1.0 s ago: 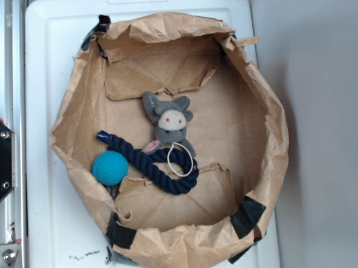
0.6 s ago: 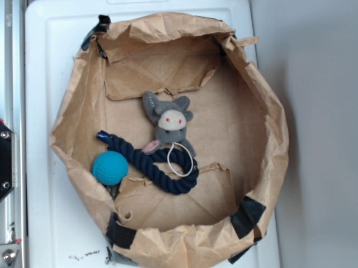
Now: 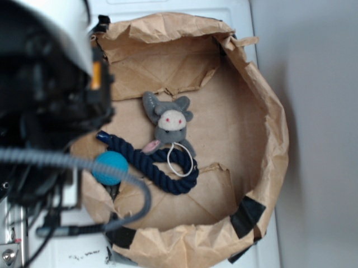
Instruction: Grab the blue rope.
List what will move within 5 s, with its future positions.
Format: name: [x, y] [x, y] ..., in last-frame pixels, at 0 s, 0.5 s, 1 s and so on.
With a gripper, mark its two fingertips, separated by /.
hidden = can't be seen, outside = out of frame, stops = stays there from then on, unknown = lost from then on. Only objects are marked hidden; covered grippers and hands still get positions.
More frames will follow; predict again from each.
turquoise ball: [110, 168] [110, 168] [110, 168] [110, 168] [108, 169] [102, 172] [96, 176] [103, 171] [110, 168] stops
black robot gripper: [70, 100]/[68, 185] [108, 87]/[104, 169] [121, 87]/[116, 164] [152, 86]/[144, 150] [151, 85]/[140, 145] [118, 94]/[101, 165] [93, 106]/[79, 175] [93, 106]/[80, 175] [109, 108]/[97, 180] [194, 127]/[172, 200] [183, 135]/[153, 204]

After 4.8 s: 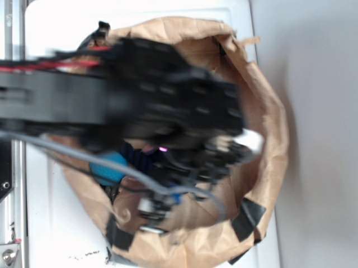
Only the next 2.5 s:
dark blue rope: [155, 165] [155, 165] [147, 163] [131, 163] [137, 169] [141, 173]
turquoise ball: [109, 168] [110, 168] [110, 167] hidden hidden [106, 187]
black robot gripper: [181, 132]/[151, 203] [186, 139]/[157, 205] [164, 137]/[139, 197] [116, 128]/[97, 179] [139, 133]/[113, 192] [161, 137]/[130, 204]

